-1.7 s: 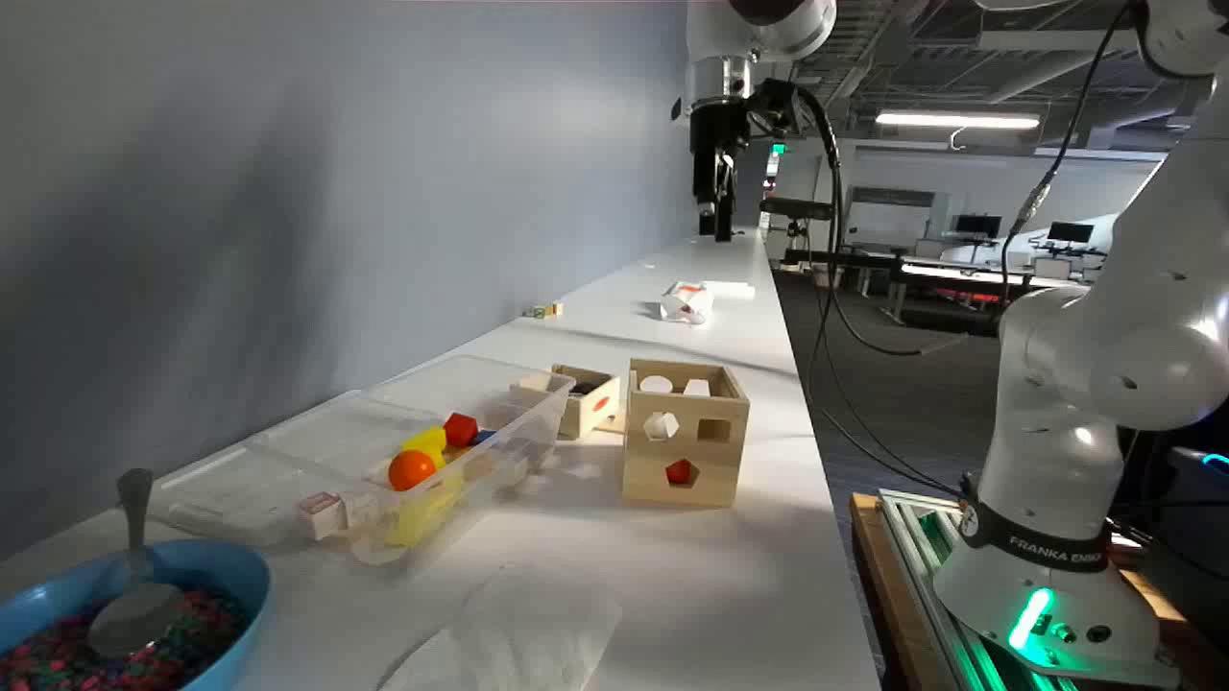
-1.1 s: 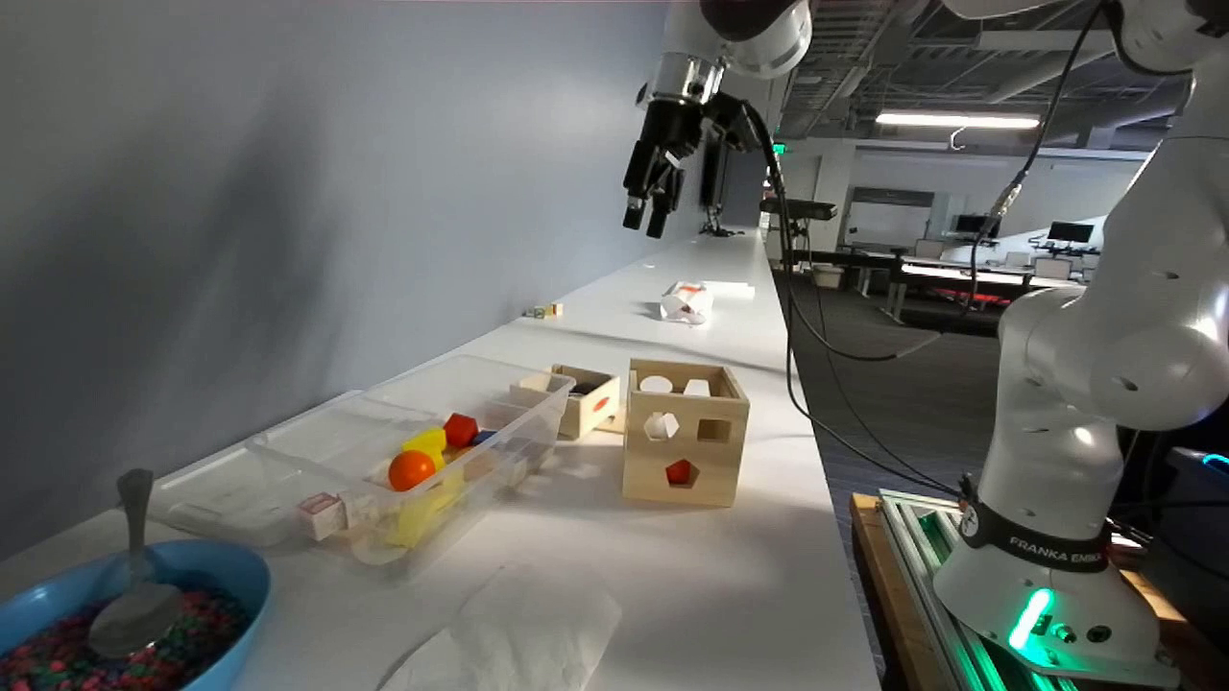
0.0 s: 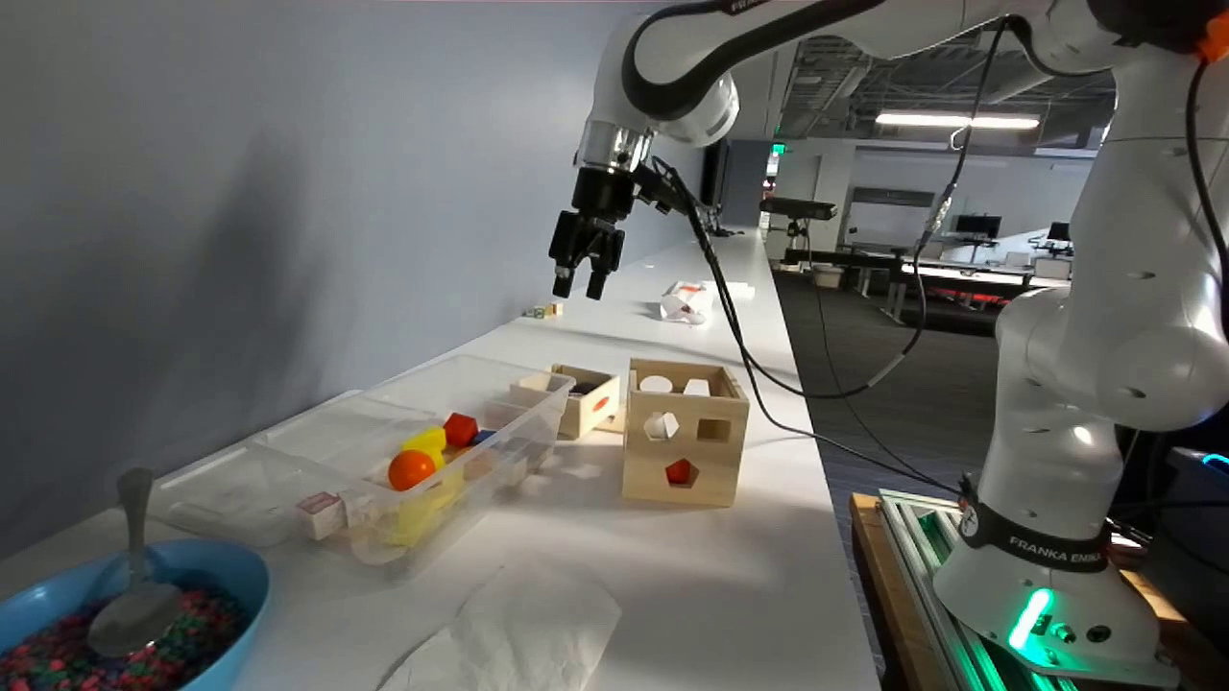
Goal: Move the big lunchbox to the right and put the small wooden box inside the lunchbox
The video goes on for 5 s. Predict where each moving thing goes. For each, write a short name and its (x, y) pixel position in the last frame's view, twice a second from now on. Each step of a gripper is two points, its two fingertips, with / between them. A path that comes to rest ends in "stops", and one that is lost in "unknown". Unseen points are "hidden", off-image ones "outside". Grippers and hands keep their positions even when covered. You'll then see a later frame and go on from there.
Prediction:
clear plastic lunchbox: (442, 455) (442, 455) (442, 455) (442, 454) (429, 421) (428, 356) (466, 319) (493, 310) (480, 316) (473, 334) (479, 349)
gripper: (593, 298)/(562, 297) (571, 354)/(531, 360) (543, 383)/(506, 390) (525, 392)/(511, 394) (529, 374)/(524, 374) (540, 309)/(536, 308) (567, 289)/(564, 288) (590, 280)/(587, 279) (571, 284)/(569, 283) (552, 298)/(550, 298) (561, 322)/(553, 321)

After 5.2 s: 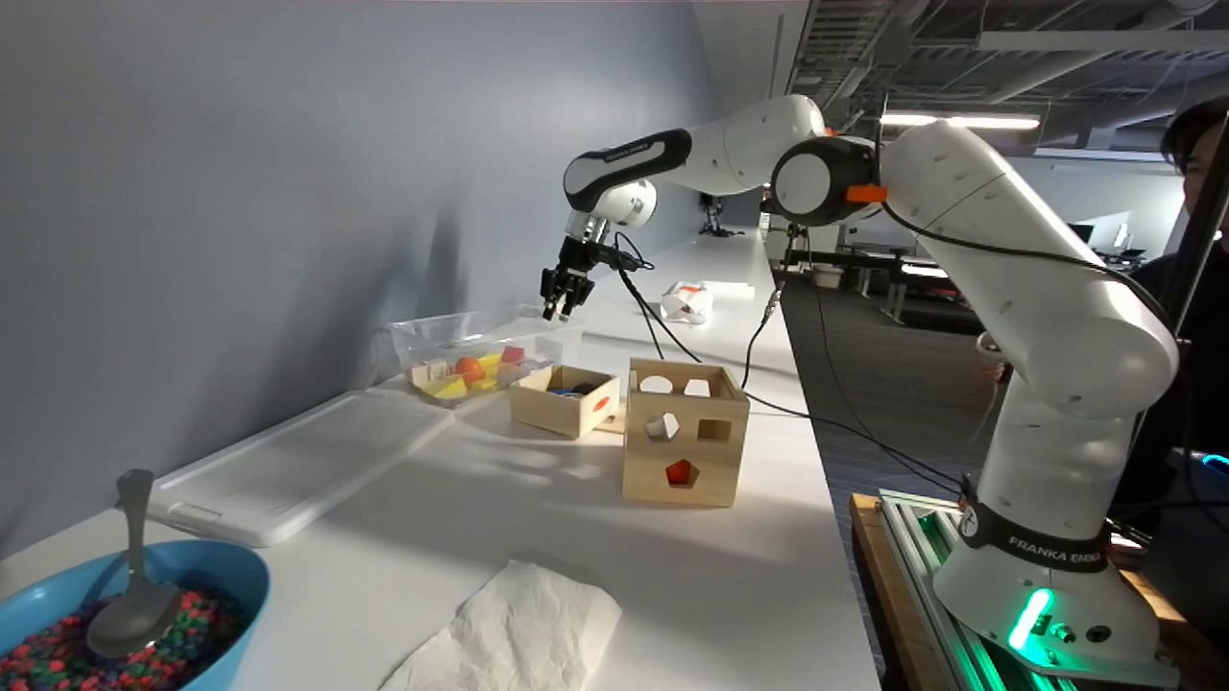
gripper: (564, 321)/(550, 319) (574, 264)/(545, 257) (547, 236)/(520, 228) (538, 237)/(513, 230) (540, 241)/(520, 233) (567, 273)/(541, 266) (598, 321)/(568, 322) (567, 339)/(536, 343) (562, 359)/(528, 377) (563, 378)/(529, 397) (548, 399)/(527, 411)

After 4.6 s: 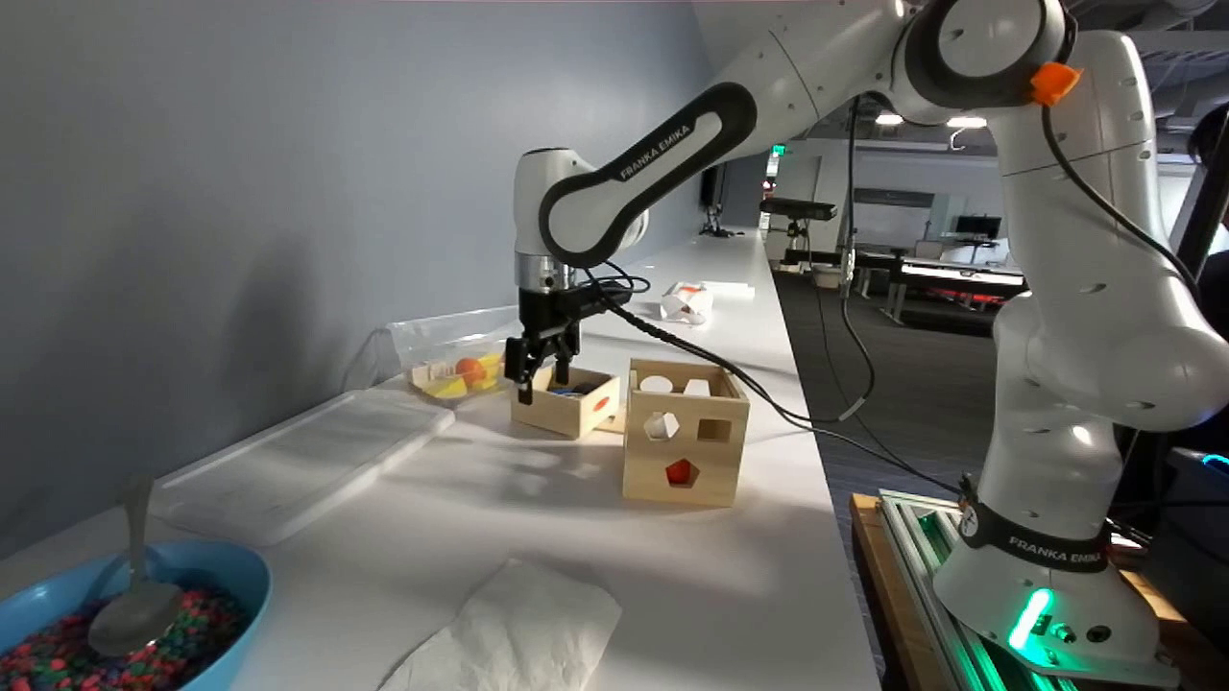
small wooden box: (565, 399) (568, 392) (571, 385) (567, 362) (559, 328) (551, 295) (541, 293) (530, 298) (520, 306) (516, 324) (513, 336)
gripper: (561, 382)/(528, 401) (546, 401)/(529, 411) (539, 381)/(537, 382) (555, 353)/(553, 354) (554, 302)/(552, 302) (534, 276)/(532, 276) (503, 267)/(501, 267) (500, 272)/(498, 272) (492, 289)/(490, 289) (487, 307)/(484, 307) (496, 321)/(485, 324)

